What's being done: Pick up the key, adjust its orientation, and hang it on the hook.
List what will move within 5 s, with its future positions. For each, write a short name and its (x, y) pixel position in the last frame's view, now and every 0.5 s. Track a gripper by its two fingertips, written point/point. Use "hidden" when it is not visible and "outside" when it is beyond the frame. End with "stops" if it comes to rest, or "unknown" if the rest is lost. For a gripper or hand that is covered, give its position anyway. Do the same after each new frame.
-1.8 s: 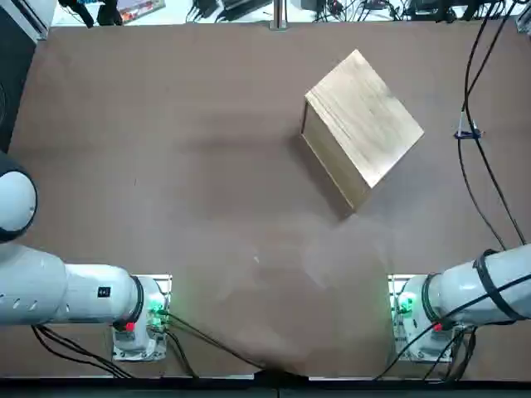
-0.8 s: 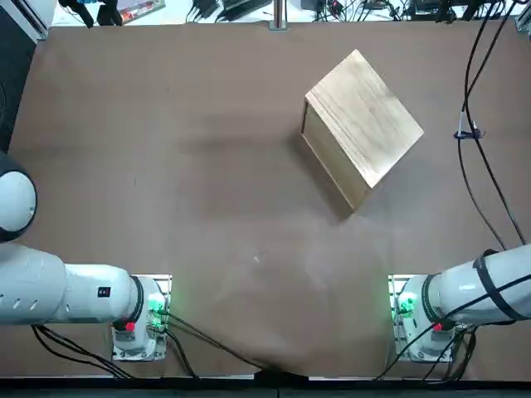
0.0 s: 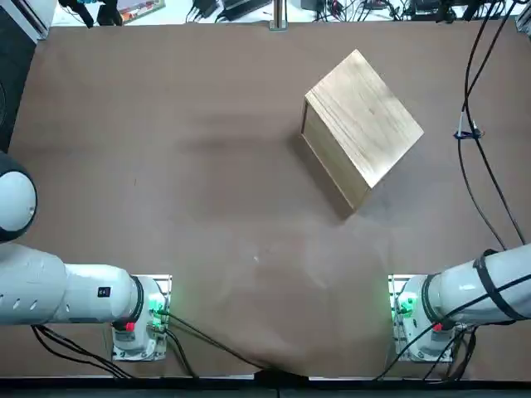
right gripper: (438, 22)/(466, 21) (444, 26)/(472, 26) (449, 31)/(478, 32) (466, 33)/(494, 41) (487, 33)/(514, 51) (503, 37)/(523, 61) (500, 57)/(511, 83) (487, 82)/(496, 107) (473, 103)/(481, 127) (464, 115)/(472, 138) (461, 121)/(468, 143)

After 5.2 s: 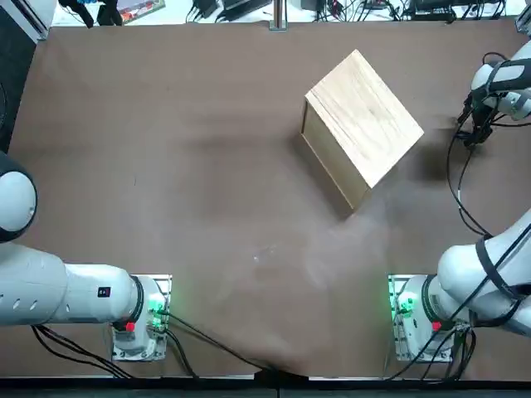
key with dark blue fob: (469, 133) (469, 133) (469, 133) (469, 133) (470, 134) (469, 134) (467, 133) (467, 127) (467, 117) (468, 100) (467, 87)
right gripper: (459, 124)/(466, 145) (457, 127)/(465, 148) (458, 129)/(465, 148) (461, 135)/(466, 147) (463, 137)/(468, 148) (460, 137)/(465, 147) (458, 138)/(460, 141) (457, 130)/(460, 134) (458, 120)/(460, 124) (460, 104)/(463, 108) (461, 90)/(464, 93)

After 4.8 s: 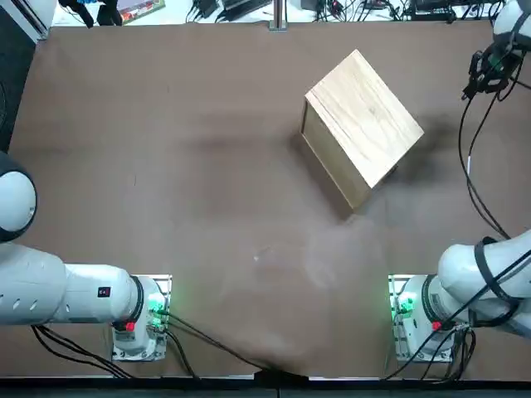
key with dark blue fob: (470, 90) (462, 81) (450, 73) (439, 64) (424, 57) (406, 56) (389, 59) (380, 62) (376, 66) (374, 68) (373, 70)
right gripper: (464, 93)/(466, 96) (456, 83)/(459, 86) (447, 76)/(449, 79) (439, 71)/(442, 74) (426, 66)/(430, 68) (411, 65)/(414, 66) (396, 67)/(399, 68) (387, 70)/(390, 71) (382, 73)/(385, 74) (379, 75)/(382, 76) (378, 75)/(381, 76)

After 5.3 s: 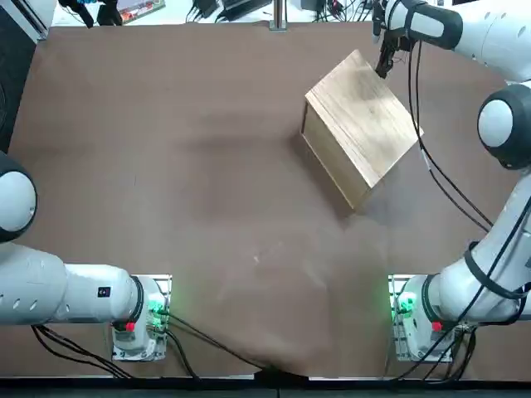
right gripper: (377, 75)/(381, 76) (377, 75)/(381, 77) (377, 75)/(382, 78) (377, 75)/(382, 78) (377, 75)/(382, 79) (376, 70)/(382, 78) (379, 61)/(382, 77) (385, 51)/(386, 69) (392, 41)/(390, 61) (402, 34)/(404, 50) (415, 30)/(428, 35)

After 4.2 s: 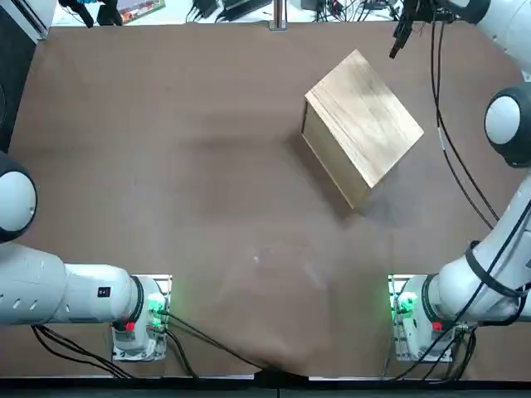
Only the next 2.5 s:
right gripper: (395, 36)/(392, 57) (408, 32)/(416, 43) (422, 28)/(441, 28) (435, 27)/(461, 23) (444, 29)/(474, 26) (444, 35)/(474, 32)

